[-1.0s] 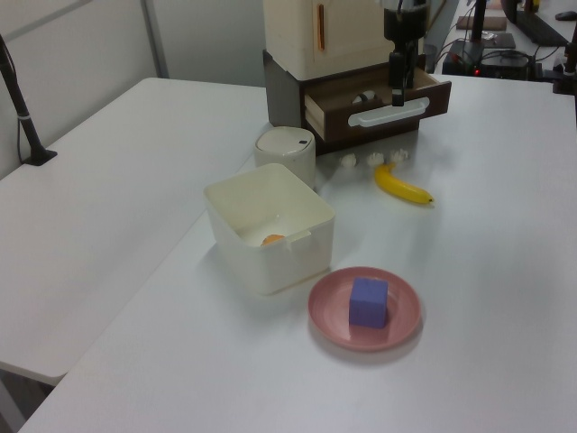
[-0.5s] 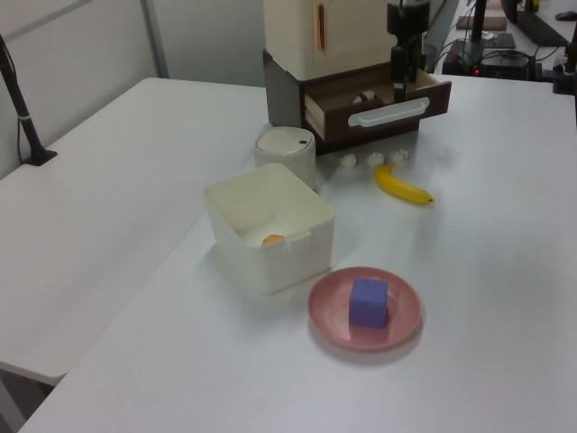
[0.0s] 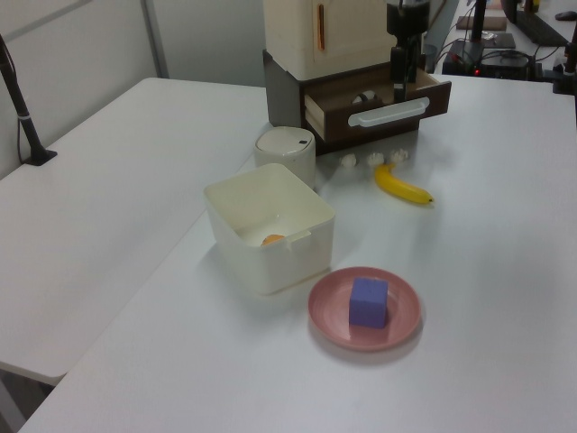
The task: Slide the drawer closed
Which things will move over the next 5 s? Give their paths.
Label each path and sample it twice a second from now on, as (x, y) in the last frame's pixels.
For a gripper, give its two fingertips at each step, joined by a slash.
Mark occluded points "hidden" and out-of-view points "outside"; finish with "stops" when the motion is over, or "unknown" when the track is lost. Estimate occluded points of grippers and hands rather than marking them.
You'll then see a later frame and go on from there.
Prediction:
dark brown drawer with white handle: (375, 101) (375, 101) (375, 101) (375, 101) (375, 101) (375, 101) (375, 101) (375, 100) (371, 95) (358, 82) (355, 79)
gripper: (410, 82)/(400, 98) (409, 80)/(399, 96) (409, 81)/(400, 96) (407, 89)/(403, 95) (408, 93)/(401, 96) (398, 102)/(398, 102) (395, 123)/(395, 123) (389, 136)/(388, 136) (382, 126)/(382, 126) (373, 108)/(372, 109) (373, 104)/(372, 104)

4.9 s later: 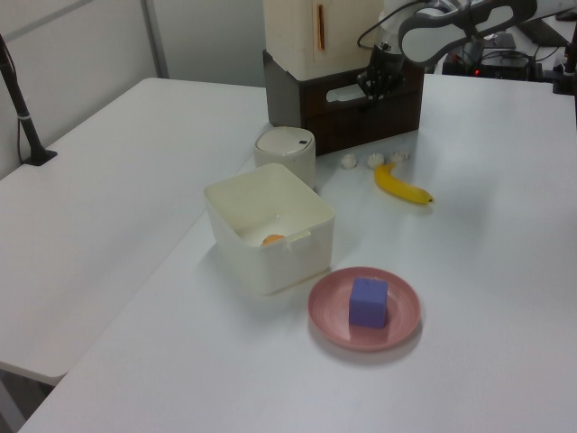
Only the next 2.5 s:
gripper: (373, 104)/(372, 104) (375, 119)/(375, 119) (397, 105)/(397, 106) (405, 78)/(400, 92) (410, 63)/(404, 80) (422, 58)/(415, 73)

